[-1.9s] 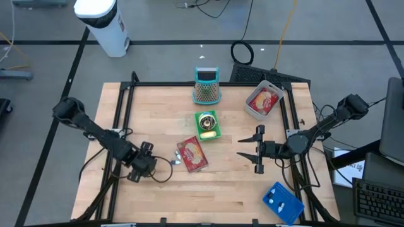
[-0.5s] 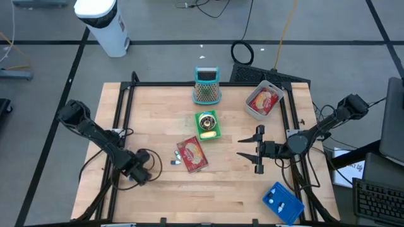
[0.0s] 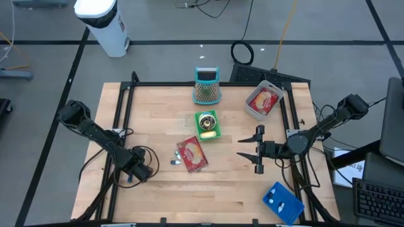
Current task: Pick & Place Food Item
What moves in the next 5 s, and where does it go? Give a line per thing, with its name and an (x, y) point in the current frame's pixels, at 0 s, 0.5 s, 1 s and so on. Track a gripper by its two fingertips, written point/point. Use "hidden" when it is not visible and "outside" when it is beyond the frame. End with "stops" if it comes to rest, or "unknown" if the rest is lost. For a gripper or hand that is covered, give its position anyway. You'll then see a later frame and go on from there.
small teal bottle: (130, 178) hidden hidden hidden hidden hidden hidden (191, 168) (192, 166) (194, 164) (196, 164)
robot's left gripper: (126, 166)/(135, 170) (120, 176)/(130, 179) (113, 179)/(123, 181) (121, 181)/(125, 182) (128, 175)/(133, 176) (130, 173)/(133, 174) (151, 167)/(154, 169) (187, 175)/(188, 178) (187, 175)/(186, 178) (190, 169)/(190, 171) (191, 166)/(191, 168)
robot's right gripper: (237, 152)/(238, 141) (237, 152)/(238, 142) (237, 152)/(237, 142) (237, 152)/(237, 142) (237, 152)/(237, 142) (237, 152)/(237, 142) (226, 158)/(226, 148) (211, 168)/(209, 155) (196, 170)/(194, 158) (194, 171)/(192, 159) (194, 168)/(193, 161)

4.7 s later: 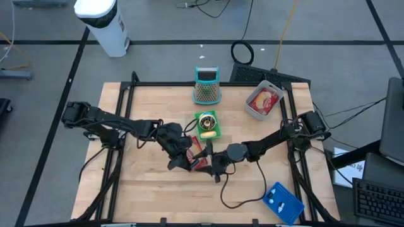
small teal bottle: (195, 163) (197, 164) (198, 165) (224, 175) (257, 187) (271, 194) (282, 200) stops
robot's left gripper: (191, 168)/(191, 170) (191, 166)/(191, 168) (193, 164)/(192, 168) (196, 154)/(195, 162) (198, 134)/(201, 143) (198, 133)/(201, 142) (198, 133)/(201, 142) (198, 133)/(201, 142) (198, 133)/(201, 142) (193, 138)/(196, 147) (180, 154)/(181, 165)
robot's right gripper: (195, 170)/(192, 159) (194, 167)/(193, 163) (194, 167)/(193, 165) (205, 175)/(204, 172) (259, 186)/(258, 183) (287, 203)/(287, 200) (285, 201)/(285, 199) (281, 199)/(280, 196) (280, 199)/(278, 193) (279, 205)/(274, 199) (260, 186)/(255, 176)

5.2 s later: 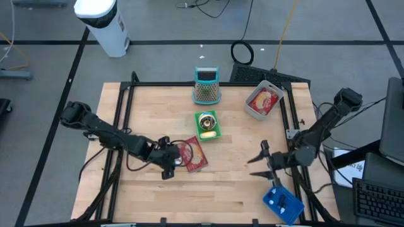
small blue and white bottle: (175, 162) (175, 162) (175, 162) (175, 162) (175, 162) (175, 162) (184, 160) (202, 151) (207, 153) (207, 158) hidden
robot's left gripper: (177, 154)/(179, 165) (173, 155)/(176, 165) (174, 155)/(175, 166) (174, 156)/(174, 167) (175, 157)/(176, 168) (175, 160)/(176, 166) (188, 160)/(188, 163) (206, 150)/(207, 154) (211, 152)/(211, 155) (211, 158)/(211, 160) (211, 159)/(211, 161)
robot's right gripper: (251, 174)/(248, 164) (248, 165)/(247, 154) (246, 149)/(248, 140) (246, 151)/(247, 143) (246, 151)/(247, 143) (246, 151)/(247, 143) (242, 147)/(244, 140) (227, 153)/(228, 145) (220, 158)/(220, 152) (207, 162)/(207, 154) (202, 166)/(201, 158)

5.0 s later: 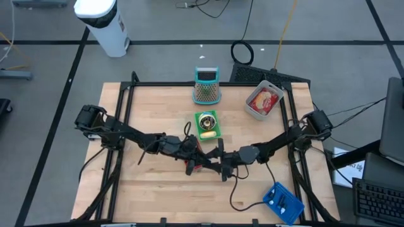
small blue and white bottle: hidden hidden hidden hidden (238, 182) (268, 201) (274, 203) (278, 204) (274, 202) (275, 201) hidden
robot's left gripper: (211, 159)/(211, 161) (211, 159)/(211, 161) (212, 155)/(211, 163) (213, 143)/(211, 155) (211, 144)/(210, 156) (211, 141)/(211, 153) (211, 138)/(211, 150) stops
robot's right gripper: (202, 166)/(201, 158) (202, 164)/(202, 160) (202, 164)/(202, 161) (204, 164)/(204, 163) (232, 182)/(232, 180) (271, 208)/(271, 207) (274, 199)/(273, 198) (276, 206)/(275, 205) (276, 205)/(274, 204) (269, 203)/(268, 202) (270, 201)/(269, 198)

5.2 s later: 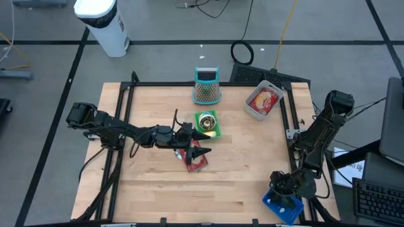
small teal and white bottle: (178, 155) (178, 155) hidden hidden hidden hidden hidden hidden (194, 162) (205, 160) (204, 161)
robot's left gripper: (210, 138)/(211, 149) (208, 145)/(207, 159) (185, 156)/(182, 169) (179, 149)/(175, 162) (179, 153)/(174, 164) (172, 153)/(170, 165) (168, 157)/(166, 166) (173, 159)/(172, 163) (192, 161)/(192, 164) (204, 159)/(204, 162) (204, 160)/(204, 163)
robot's right gripper: (270, 202)/(269, 198) (265, 205)/(261, 199) (248, 186)/(245, 179) (234, 164)/(232, 157) (233, 163)/(232, 155) (233, 162)/(232, 155) (232, 161)/(231, 154) (232, 161)/(231, 154) (225, 158)/(225, 150) (209, 163)/(209, 153) (202, 160)/(201, 154)

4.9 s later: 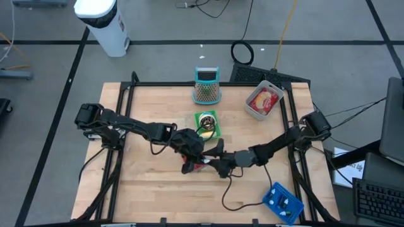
small teal and white bottle: (205, 161) (204, 162) (204, 162) (203, 162) (204, 162) (214, 168) (227, 170) (240, 171) (246, 172) (246, 175) (253, 185)
robot's left gripper: (204, 160)/(204, 163) (204, 161)/(204, 164) (204, 160)/(204, 163) (204, 161)/(203, 164) (205, 159)/(204, 163) (208, 149)/(207, 160) (210, 148)/(209, 159) (212, 141)/(213, 153) stops
robot's right gripper: (202, 160)/(202, 153) (202, 163)/(202, 158) (203, 167)/(202, 160) (203, 165)/(202, 161) (203, 164)/(203, 162) (213, 170)/(213, 168) (254, 191)/(254, 191) (250, 183)/(250, 180) (247, 177)/(245, 169) (246, 174)/(245, 171) (252, 186)/(251, 184)

